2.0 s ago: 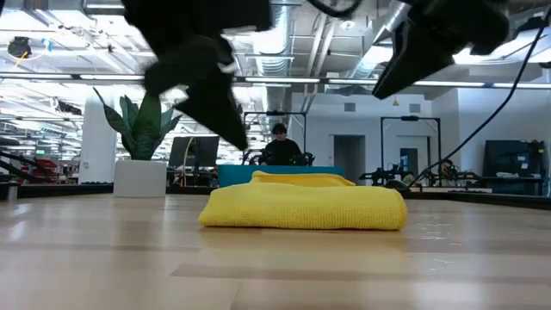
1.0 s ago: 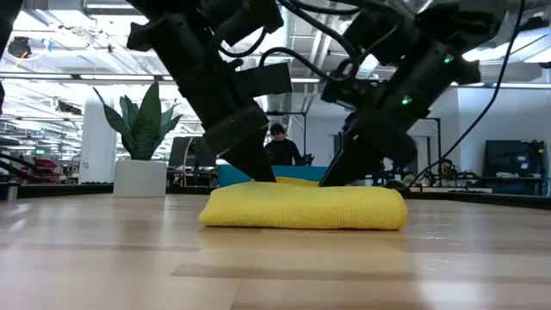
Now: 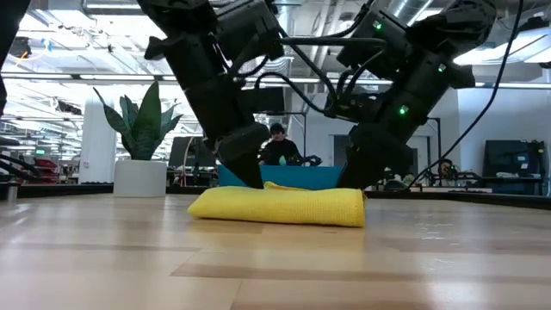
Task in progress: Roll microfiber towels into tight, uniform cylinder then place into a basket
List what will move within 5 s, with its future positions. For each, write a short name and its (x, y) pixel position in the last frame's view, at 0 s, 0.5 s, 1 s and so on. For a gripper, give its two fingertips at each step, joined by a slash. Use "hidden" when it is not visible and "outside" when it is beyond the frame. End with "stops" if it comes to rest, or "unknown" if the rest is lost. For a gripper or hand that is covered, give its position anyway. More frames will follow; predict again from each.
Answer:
yellow microfiber towel: (278, 205) (278, 205) (278, 205) (259, 203) (234, 201) (232, 202) (219, 205) (205, 207) (191, 209) (198, 210) (208, 209)
robot's left gripper: (257, 185)/(260, 189) (261, 151)/(264, 153) (266, 190)/(268, 192) (207, 214)/(201, 219) (205, 179)/(198, 185) (211, 200)/(206, 205) (149, 213)/(127, 221) (192, 168)/(178, 175) (266, 170)/(264, 173) (266, 192)/(267, 194) (291, 191)/(288, 195)
robot's right gripper: (331, 202)/(332, 198) (345, 162)/(345, 161) (377, 119)/(376, 119) (380, 121)/(378, 121) stops

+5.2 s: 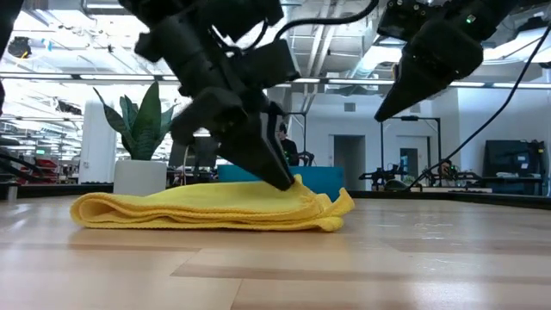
yellow microfiber towel: (213, 208) (213, 208) (213, 208) (218, 208) (245, 208) (268, 206) (291, 203) (291, 203) (291, 203) (287, 202) (284, 201)
robot's left gripper: (294, 182)/(290, 185) (247, 126)/(239, 126) (202, 177)/(195, 180) (196, 178)/(189, 180) (188, 171)/(185, 174) (192, 140)/(191, 142) (225, 131)/(226, 130) (237, 174)/(239, 176) (232, 187)/(233, 189) (214, 202)/(210, 207) (219, 175)/(217, 181)
robot's right gripper: (378, 119)/(376, 119) (324, 132)/(325, 131) (281, 154)/(283, 155) (272, 186)/(273, 186) (300, 211)/(300, 210) (331, 213)/(332, 213) (342, 145)/(343, 145) (355, 142)/(355, 143) (356, 143)/(356, 144) (357, 143)/(358, 143) (363, 147)/(364, 147)

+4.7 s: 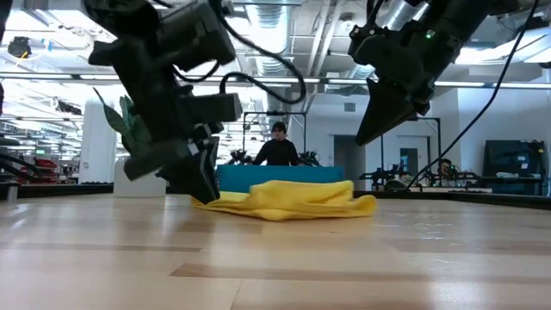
yellow microfiber towel: (286, 201) (283, 201) (280, 201) (277, 203) (273, 205) (269, 207) (269, 208) (269, 208) (268, 208) (268, 209) (272, 208)
robot's left gripper: (216, 199)/(212, 205) (229, 163)/(227, 169) (255, 193)/(256, 200) (237, 210)/(229, 222) (244, 132)/(237, 142) (242, 26)/(230, 25) (253, 40)/(235, 34) (211, 119)/(185, 124) (201, 163)/(177, 178) (214, 196)/(197, 224) (220, 185)/(206, 214)
robot's right gripper: (357, 143)/(358, 143) (371, 151)/(372, 151) (378, 153)/(378, 153) (378, 153)/(378, 153) (379, 142)/(379, 142) (390, 60)/(389, 62) outside (417, 68)/(395, 73) (360, 170)/(328, 153) (332, 224)/(308, 194) (336, 204)/(312, 174)

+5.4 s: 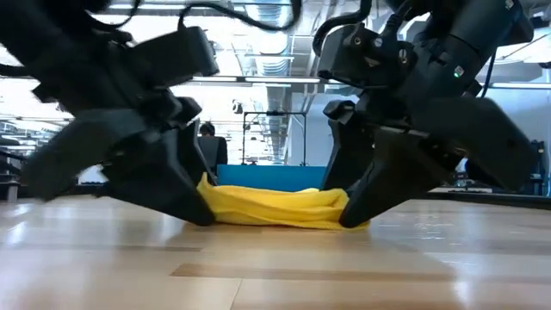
yellow microfiber towel: (275, 208) (279, 204) (281, 197) (283, 197) (278, 196) (270, 196) (268, 198) (265, 200) (271, 203) (265, 199) (265, 199)
robot's left gripper: (222, 196)/(215, 219) (219, 216)/(218, 223) (213, 228)/(211, 230) (201, 228)/(192, 230) (199, 175)/(186, 176) (220, 42)/(209, 37) (277, 190)/(274, 194) (283, 180)/(281, 184) (280, 176)/(280, 180) (291, 117)/(289, 119) (273, 211)/(270, 215)
robot's right gripper: (347, 230)/(322, 205) (353, 231)/(339, 222) (345, 218)/(343, 219) (366, 218)/(365, 219) (370, 214)/(369, 215) (353, 208)/(353, 208) (345, 205)/(345, 206) (346, 205)/(345, 207) (352, 212)/(351, 213) (346, 208)/(346, 210) (345, 209)/(344, 210)

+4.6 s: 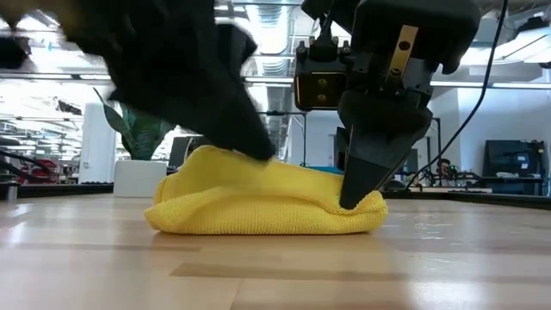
robot's left gripper: (281, 145)/(278, 147) (276, 211)/(274, 215) (282, 194)/(281, 198) (260, 207)/(260, 210) (249, 213)/(249, 217) (244, 216)/(244, 219) (246, 216)/(246, 219) (249, 215)/(249, 218) (253, 208)/(253, 211) (251, 179)/(251, 181) (251, 175)/(251, 178)
robot's right gripper: (346, 208)/(346, 210) (345, 209)/(344, 210) (344, 209)/(344, 210) (338, 205)/(337, 208) (331, 197)/(332, 211) (364, 118)/(356, 132) (381, 86)/(350, 101) (320, 191)/(308, 192) (293, 193)/(290, 194) (299, 210)/(298, 210) (299, 211)/(299, 212)

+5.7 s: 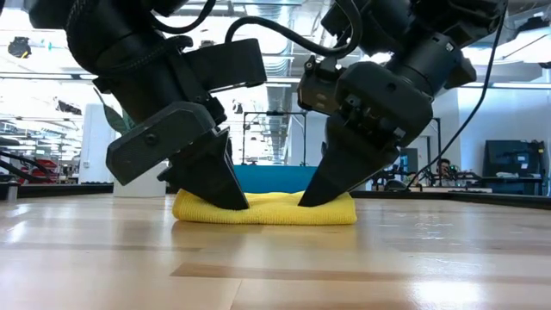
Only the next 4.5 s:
robot's left gripper: (239, 214)/(239, 217) (237, 216)/(238, 219) (239, 216)/(239, 219) (240, 216)/(240, 219) (240, 216)/(240, 219) (240, 213)/(240, 216) (229, 155)/(229, 158) (225, 160)/(223, 167) (230, 178)/(224, 195) (219, 195)/(212, 211)
robot's right gripper: (303, 214)/(303, 215) (347, 153)/(343, 157) (399, 119)/(374, 120) (351, 207)/(322, 179) (330, 225)/(311, 195) (330, 234)/(318, 214) (329, 238)/(323, 228) stops

